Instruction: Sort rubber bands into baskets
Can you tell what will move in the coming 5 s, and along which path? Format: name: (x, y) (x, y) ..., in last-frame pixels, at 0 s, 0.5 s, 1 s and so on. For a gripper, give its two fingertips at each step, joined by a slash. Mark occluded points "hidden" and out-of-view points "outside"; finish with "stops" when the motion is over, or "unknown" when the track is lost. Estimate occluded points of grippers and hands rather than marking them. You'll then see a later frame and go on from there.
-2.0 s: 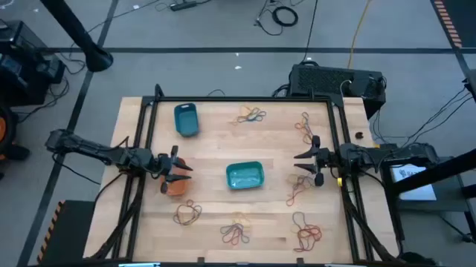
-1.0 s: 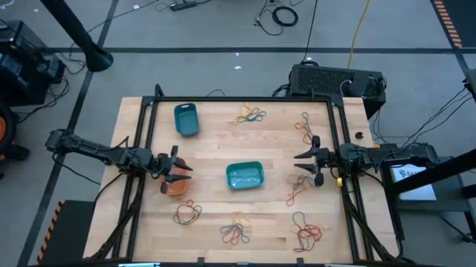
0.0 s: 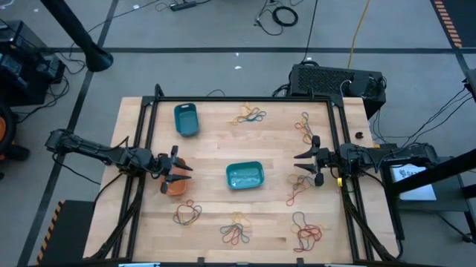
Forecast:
robot's left gripper: (193, 171)/(191, 178) (193, 171)/(191, 178) (193, 171)/(191, 178) (193, 171)/(191, 178) (193, 169)/(192, 177) (191, 159)/(189, 166) (191, 158)/(190, 165) (205, 179)/(202, 186) (217, 218)/(213, 225) (226, 224)/(223, 231) (230, 225)/(228, 233)
robot's right gripper: (294, 164)/(294, 158) (294, 164)/(294, 158) (294, 164)/(294, 158) (294, 164)/(294, 158) (295, 155)/(295, 149) (297, 157)/(296, 150) (282, 157)/(282, 151) (261, 183)/(260, 177) (253, 213)/(251, 206) (242, 234)/(240, 227) (240, 236)/(238, 229)

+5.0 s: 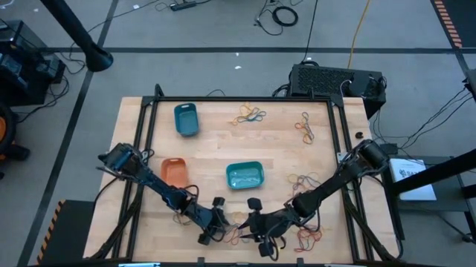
green rubber band: (231, 229) (229, 226) (228, 223) (228, 212) (237, 180) (239, 176) (239, 179) stops
green rubber band: (242, 234) (238, 231) (234, 228) (231, 213) (242, 181) (248, 179) stops
robot's left gripper: (230, 225)/(228, 233) (230, 225)/(228, 230) (223, 226)/(222, 227) (227, 207)/(227, 207) (236, 175)/(236, 176) (238, 167)/(238, 167) (240, 169)/(240, 170) (239, 167)/(239, 173) (237, 133)/(239, 138) (254, 120)/(255, 124) (250, 116)/(252, 120)
robot's right gripper: (240, 236)/(238, 229) (240, 235)/(238, 228) (240, 235)/(239, 227) (240, 233)/(239, 226) (238, 214)/(238, 207) (253, 184)/(255, 177) (257, 184)/(259, 177) (256, 178)/(257, 172) (264, 172)/(265, 167) (281, 163)/(284, 158) (287, 158)/(290, 152)

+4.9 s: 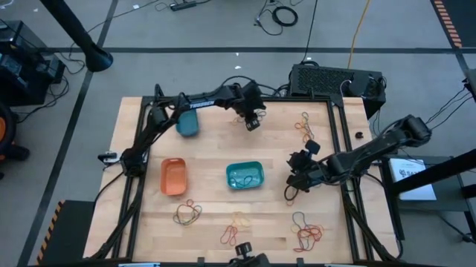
green rubber band: (256, 116) (256, 116) (256, 116) (256, 116) (256, 116) (253, 121) (243, 136) (240, 144) (239, 141) (243, 144) (246, 164)
robot's left gripper: (253, 115)/(255, 119) (239, 121)/(240, 125) (218, 125)/(218, 129) (218, 136)/(218, 140) (219, 139)/(219, 144) (222, 142)/(221, 147) (234, 136)/(234, 142) (239, 135)/(239, 140) (239, 135)/(239, 135) (240, 138)/(240, 138) (243, 165)/(243, 165)
robot's right gripper: (287, 160)/(290, 155) (272, 143)/(276, 138) (260, 123)/(262, 118) (255, 120)/(257, 116) (261, 120)/(262, 119) (257, 123)/(257, 123) (244, 131)/(244, 131) (241, 135)/(241, 135) (242, 135)/(242, 135) (251, 139)/(253, 133) (264, 142)/(266, 135)

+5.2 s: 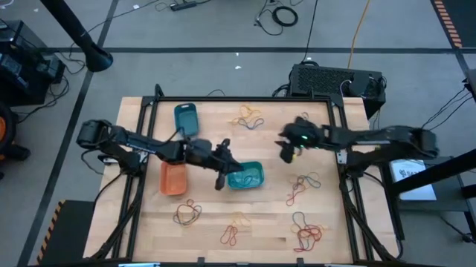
robot's left gripper: (246, 169)/(246, 170) (249, 172)/(249, 172) (247, 169)/(247, 169) (244, 167)/(245, 173) (220, 196)/(219, 203) (204, 212)/(204, 219) (200, 203)/(200, 210) (202, 204)/(202, 211) (200, 206)/(200, 211) (202, 208)/(202, 209) (192, 203)/(192, 204)
robot's right gripper: (276, 142)/(279, 136) (283, 142)/(286, 136) (280, 152)/(281, 145) (280, 159)/(280, 152) (281, 165)/(280, 158) (279, 173)/(277, 165) (275, 174)/(273, 165) (275, 174)/(273, 165) (273, 182)/(270, 174) (261, 189)/(258, 180) (259, 190)/(256, 182)

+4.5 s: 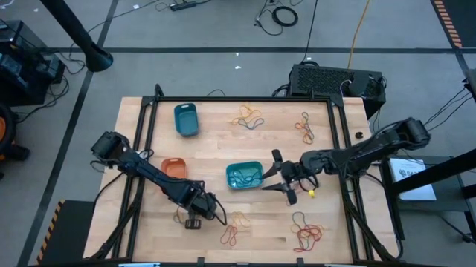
green rubber band: (187, 214) (185, 211) (183, 208) (181, 209) (179, 210) (177, 211) (176, 213) (175, 215) (175, 218) (175, 207) (176, 208)
robot's left gripper: (202, 208)/(202, 209) (192, 203)/(192, 204) (186, 203)/(186, 204) (175, 206)/(175, 207) (171, 209)/(171, 209) (174, 203)/(174, 204) (167, 208)/(167, 208) (170, 225)/(170, 226) (171, 214)/(171, 215) (170, 204)/(170, 204) (174, 208)/(174, 208)

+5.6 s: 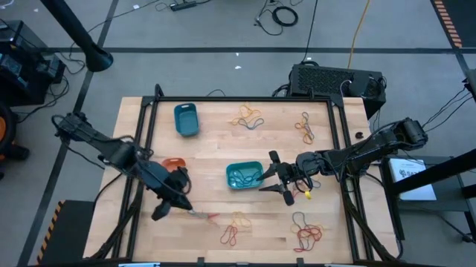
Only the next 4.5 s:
green rubber band: (199, 214) (194, 213) (189, 213) (187, 213) (189, 214) (187, 216) (185, 219) (182, 221) hidden hidden
red rubber band: (213, 219) (203, 217) (194, 216) (192, 217) (201, 222) (200, 225) (196, 228) (193, 231) hidden hidden
robot's left gripper: (191, 208)/(190, 208) (179, 196)/(179, 197) (178, 199)/(178, 200) (174, 223)/(174, 224) (177, 212)/(177, 212) (174, 205)/(174, 205) (180, 221)/(180, 222) (178, 217)/(178, 217) (178, 201)/(178, 202) (178, 221)/(178, 221)

